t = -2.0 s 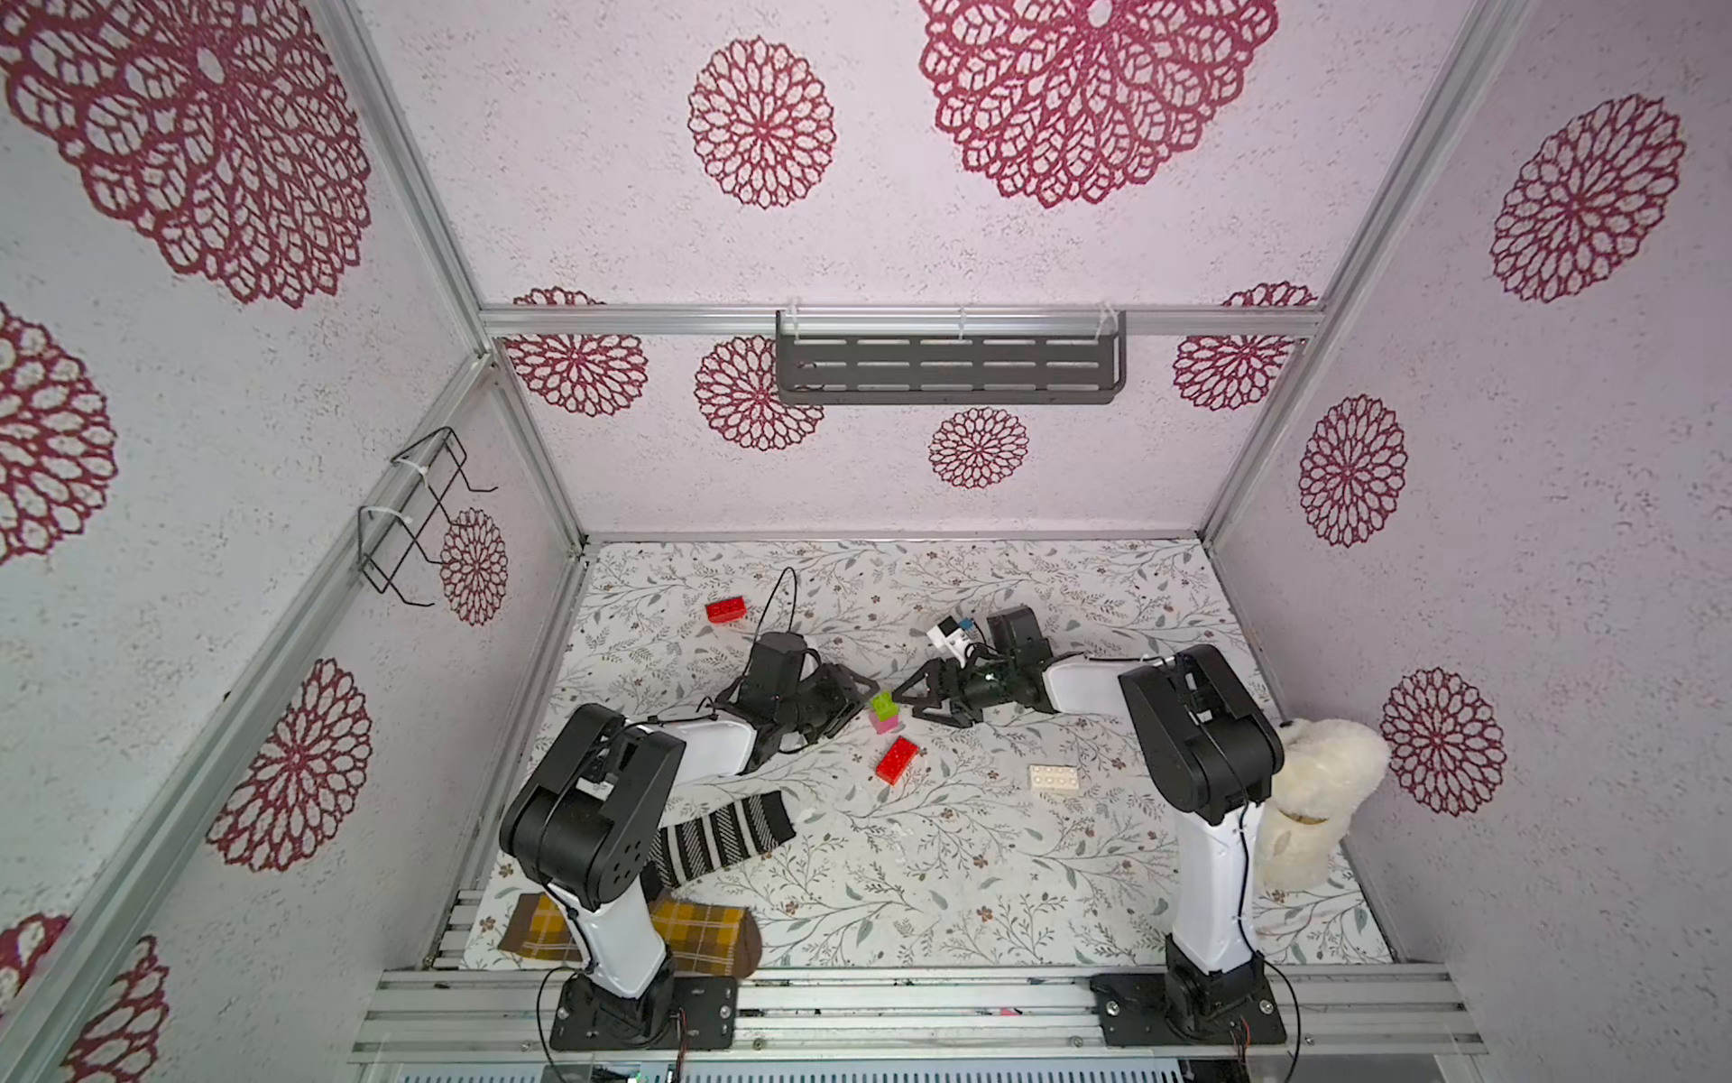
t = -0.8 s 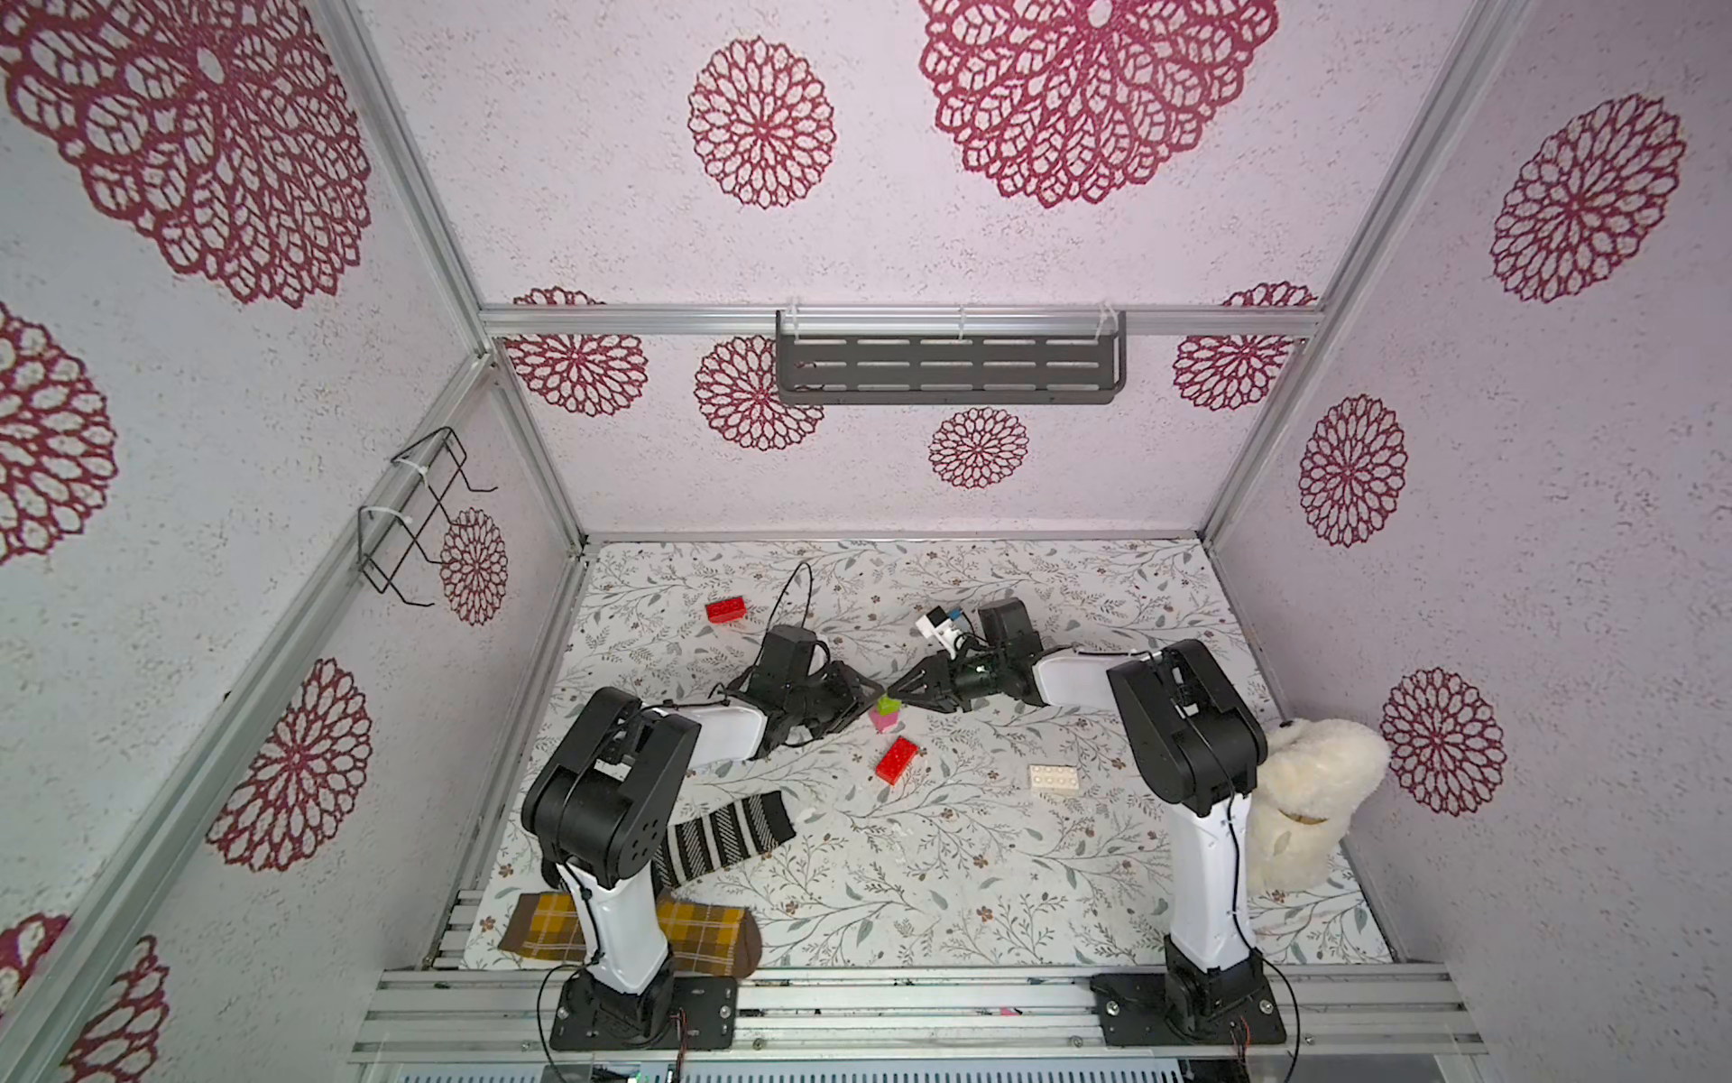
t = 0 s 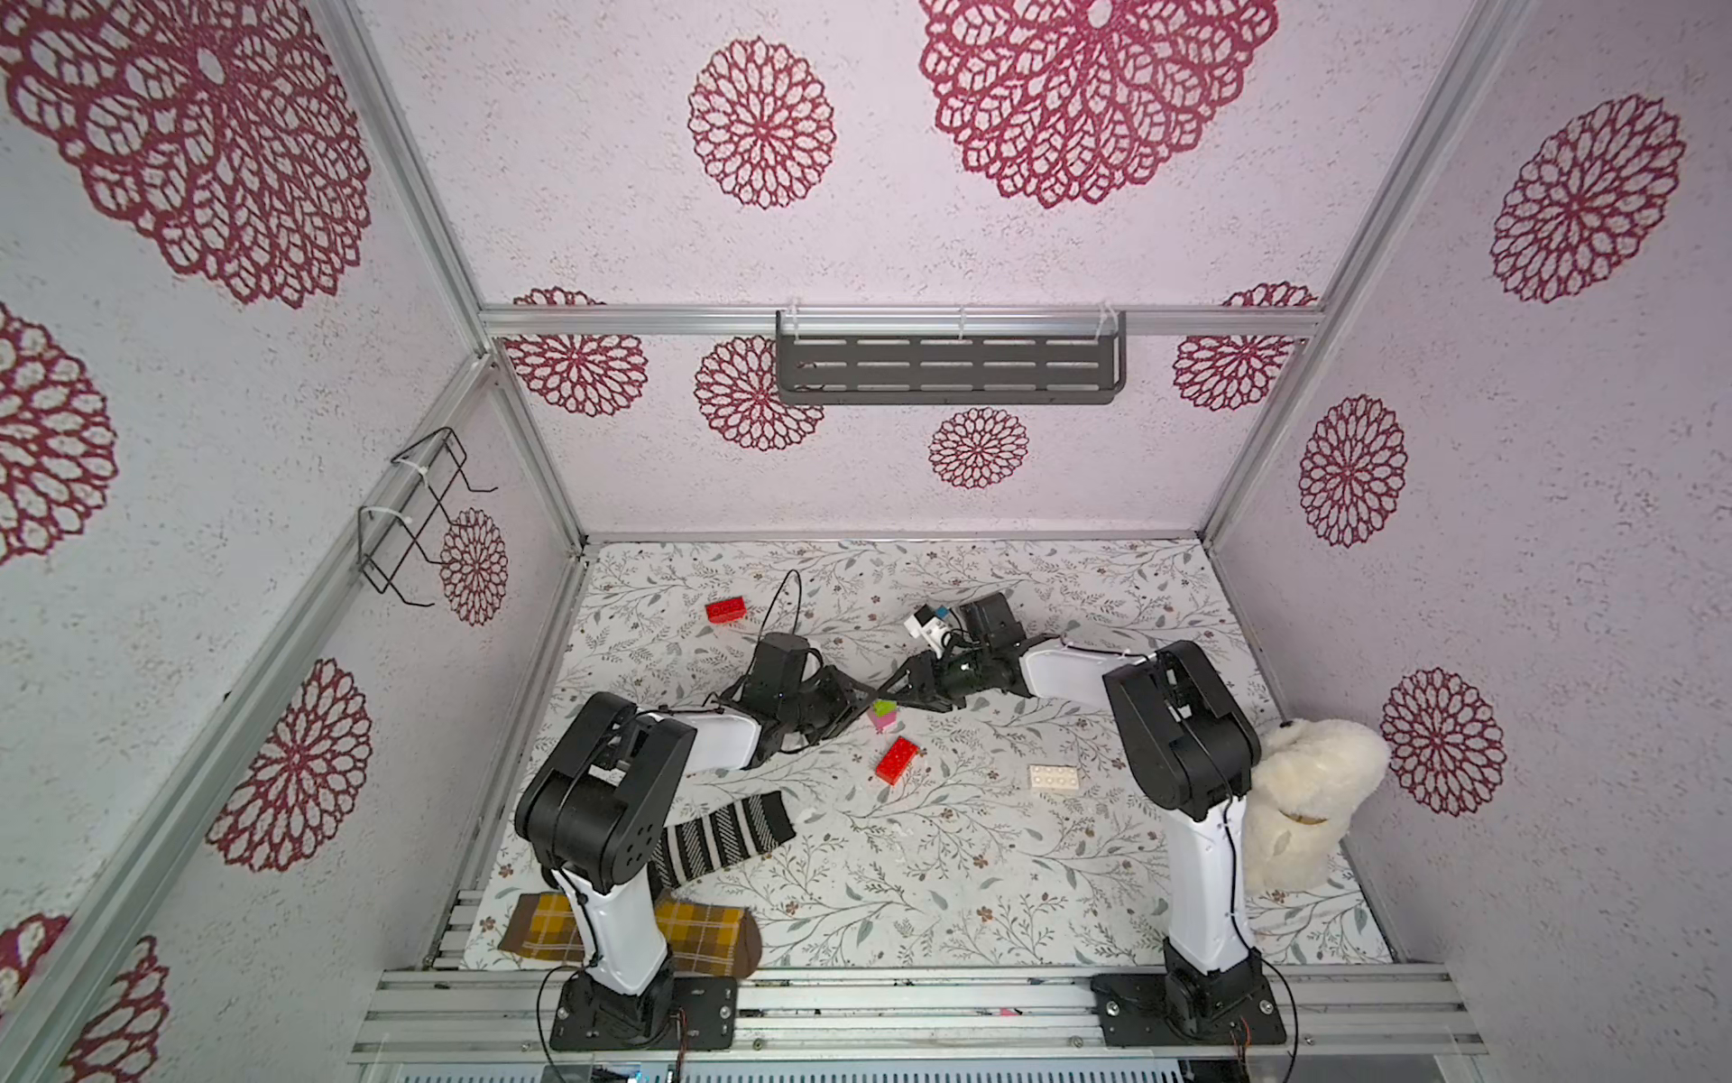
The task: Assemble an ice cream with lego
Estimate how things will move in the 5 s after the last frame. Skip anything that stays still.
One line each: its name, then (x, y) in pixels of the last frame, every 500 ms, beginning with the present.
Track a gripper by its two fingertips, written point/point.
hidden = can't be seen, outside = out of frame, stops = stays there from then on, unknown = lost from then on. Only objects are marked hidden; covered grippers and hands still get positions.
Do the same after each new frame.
red lego brick: (896, 761) (896, 761) (896, 761) hidden hidden hidden hidden hidden hidden (880, 704) (880, 704)
robot's left gripper: (866, 706)/(876, 696) (853, 721)/(872, 703) (845, 697)/(873, 675) (784, 704)/(823, 670) (787, 709)/(821, 672) (793, 711)/(825, 674) (799, 713)/(828, 678) (813, 718)/(834, 686) (816, 709)/(836, 679) (829, 700)/(850, 671) (831, 703)/(853, 674)
robot's right gripper: (879, 696)/(894, 702) (875, 693)/(900, 701) (894, 667)/(925, 669) (862, 752)/(912, 714) (874, 772)/(923, 733) (877, 775)/(915, 742) (878, 760)/(912, 732) (837, 679)/(876, 657) (856, 707)/(894, 685) stops

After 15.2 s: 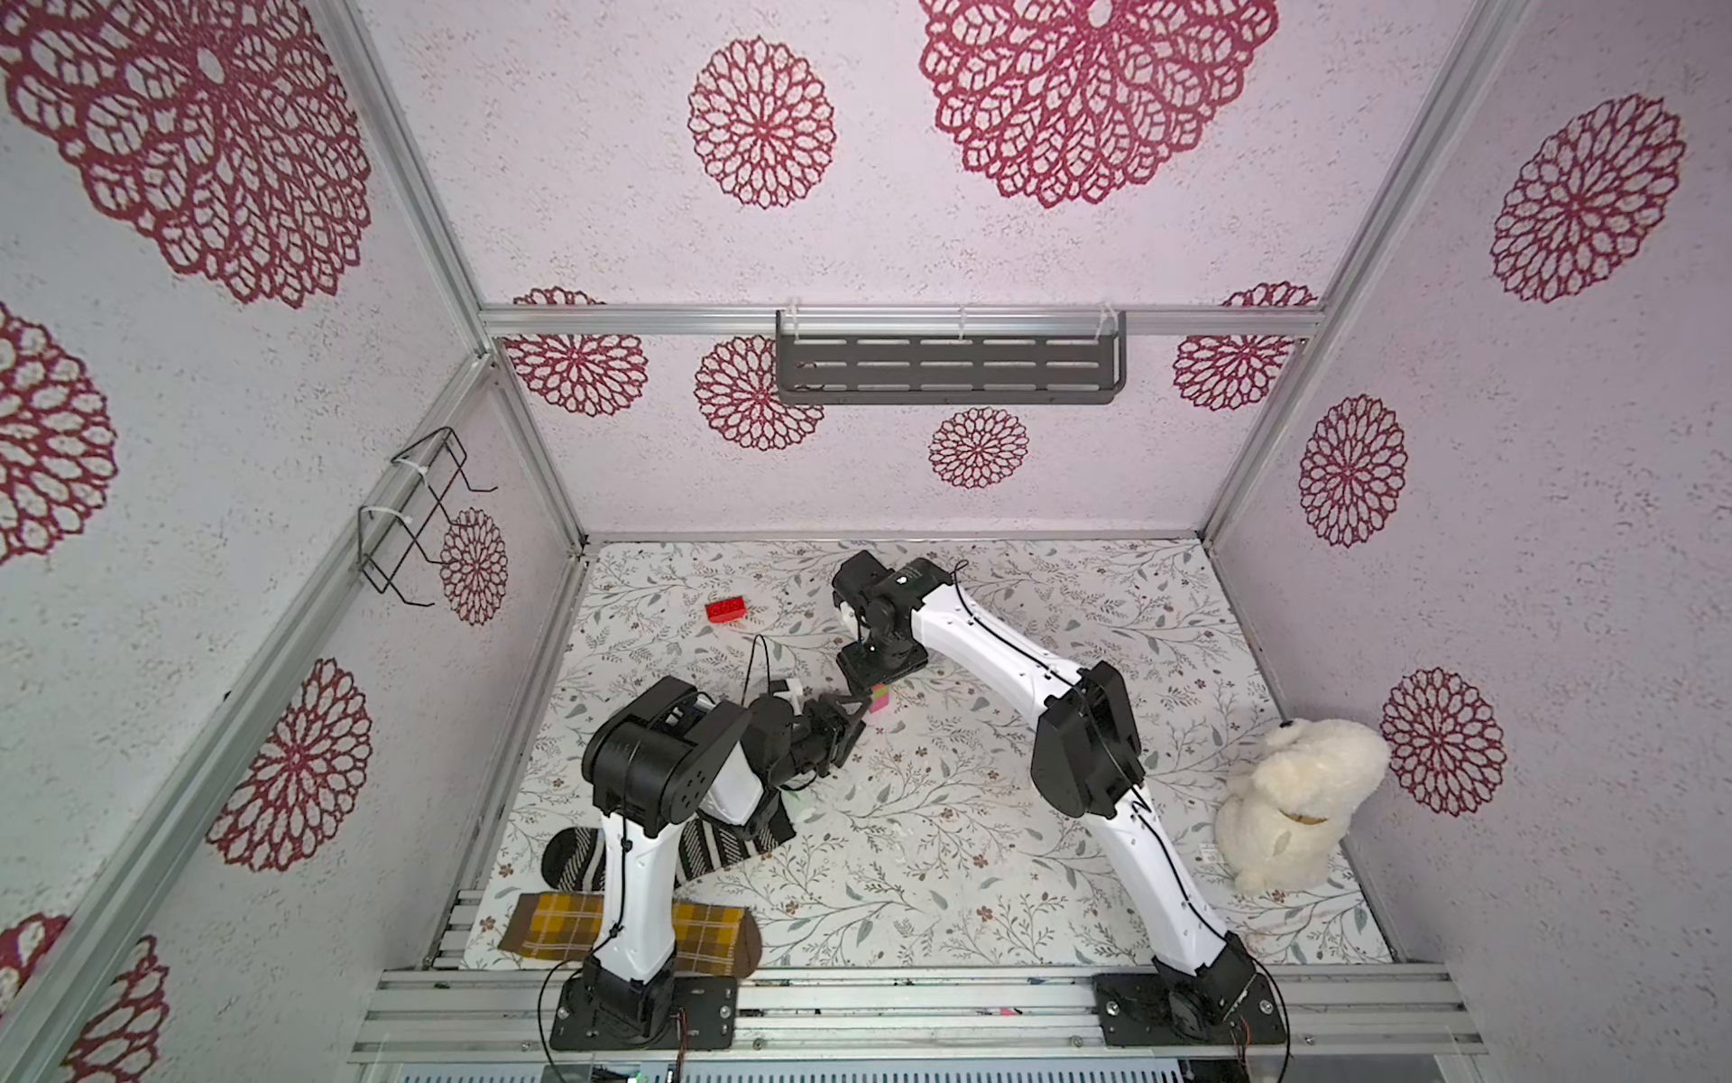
robot's left gripper: (863, 725)/(870, 702) (863, 733)/(870, 710) (861, 723)/(869, 700) (848, 722)/(858, 698) (846, 718)/(859, 694) (843, 690)/(863, 668) (830, 661)/(859, 642) (832, 650)/(859, 634) (843, 640)/(867, 626) (856, 646)/(879, 633) (864, 657)/(885, 644)
robot's right gripper: (853, 692)/(890, 673) (846, 689)/(882, 671) (846, 684)/(883, 666) (852, 686)/(897, 668) (834, 678)/(885, 660) (831, 644)/(885, 627) (941, 644)/(952, 643) (916, 697)/(917, 697) (900, 692)/(901, 692) (898, 682)/(899, 682) (895, 679)/(896, 679)

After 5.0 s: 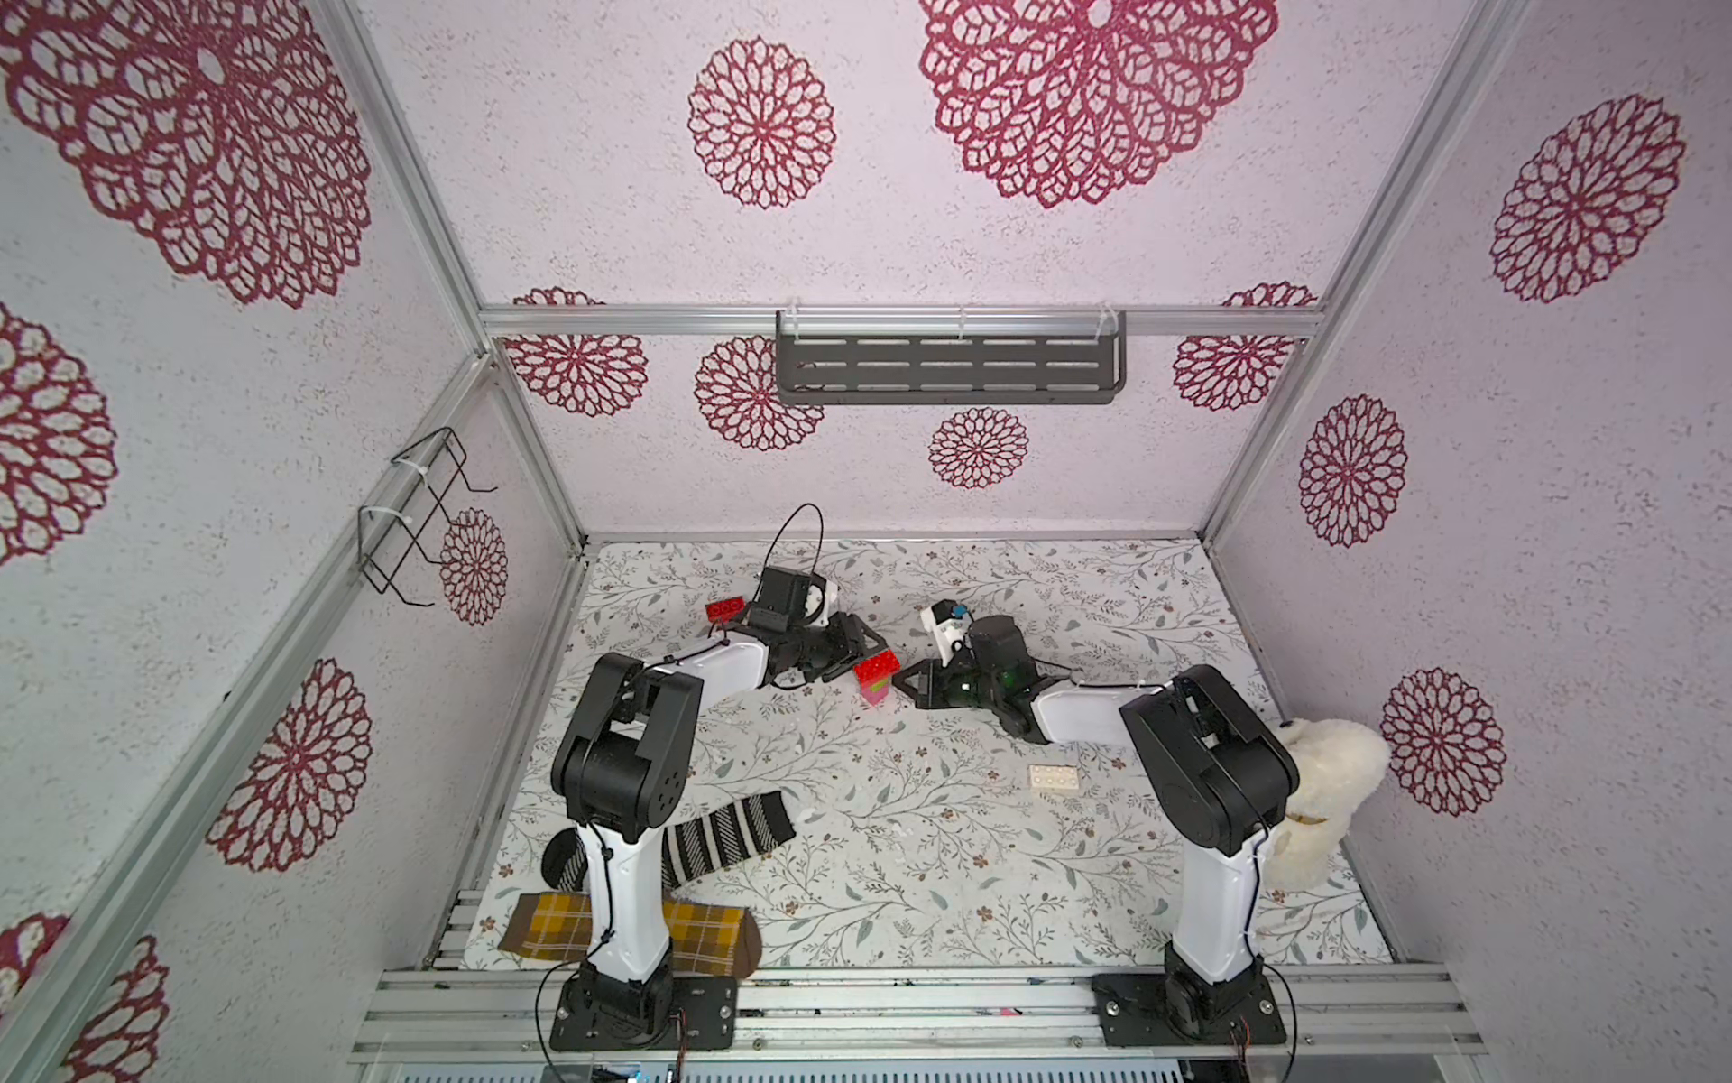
robot's right gripper: (895, 679)/(896, 679) (892, 674)/(893, 674) (892, 678)/(893, 678) (892, 678)/(893, 678) (894, 684)/(895, 684) (894, 683)/(895, 683) (894, 683)/(895, 683) (893, 682)/(894, 682) (891, 682)/(892, 682) (907, 680)/(908, 681) (957, 657)/(1004, 662)

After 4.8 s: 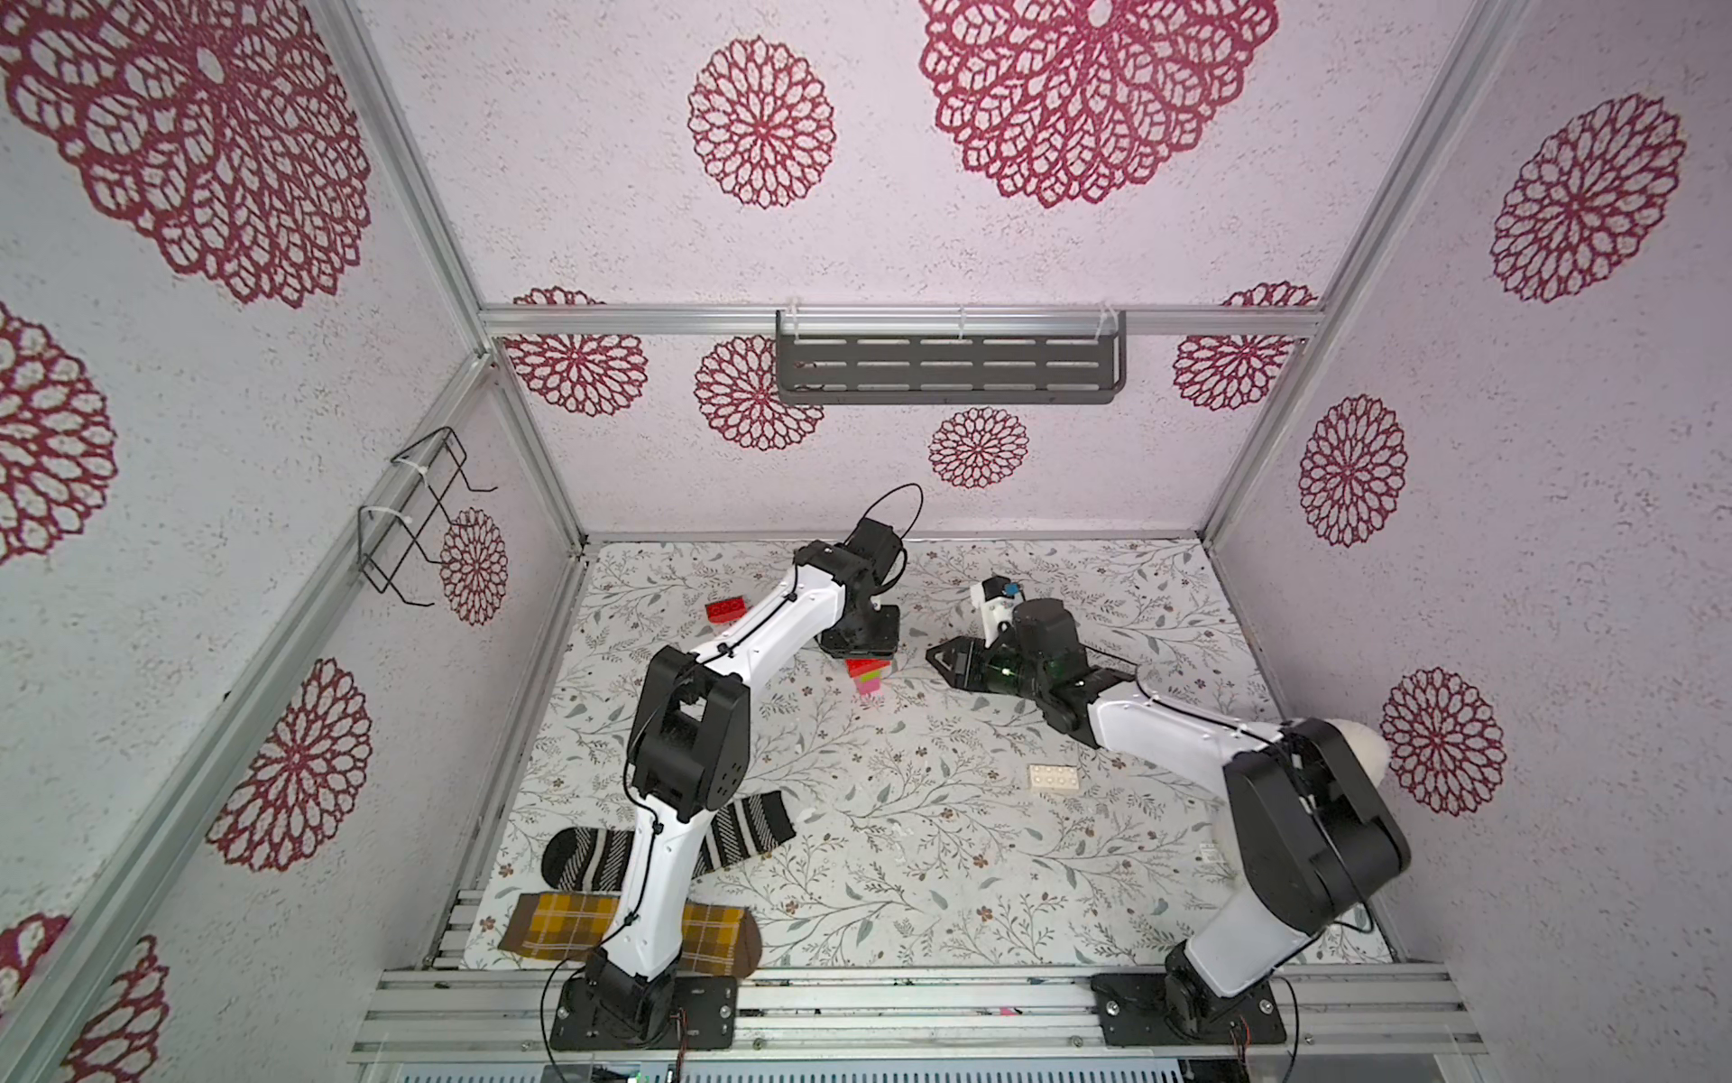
green and pink lego stack: (869, 680) (869, 680) hidden (869, 680) (869, 680) (867, 680) (869, 682) (890, 701) (917, 719) stops
red lego brick: (866, 663) (866, 658) hidden (866, 658) (866, 658) (865, 658) (863, 663) (888, 690) (919, 704) stops
robot's left gripper: (859, 653)/(887, 653) (874, 618)/(930, 615) (902, 717)/(957, 729) (833, 685)/(895, 685) (790, 652)/(820, 628) (842, 647)/(850, 624) (870, 655)/(873, 633) (903, 675)/(905, 654) (928, 693)/(932, 672) stops
robot's right gripper: (929, 654)/(945, 656) (1013, 720)/(1078, 728) (1026, 788)/(1093, 788) (1024, 775)/(1067, 776) (944, 737)/(985, 732) (890, 669)/(930, 661) (875, 657)/(913, 645) (884, 682)/(920, 666) (899, 686)/(935, 666) (905, 692)/(942, 673) (906, 706)/(942, 686)

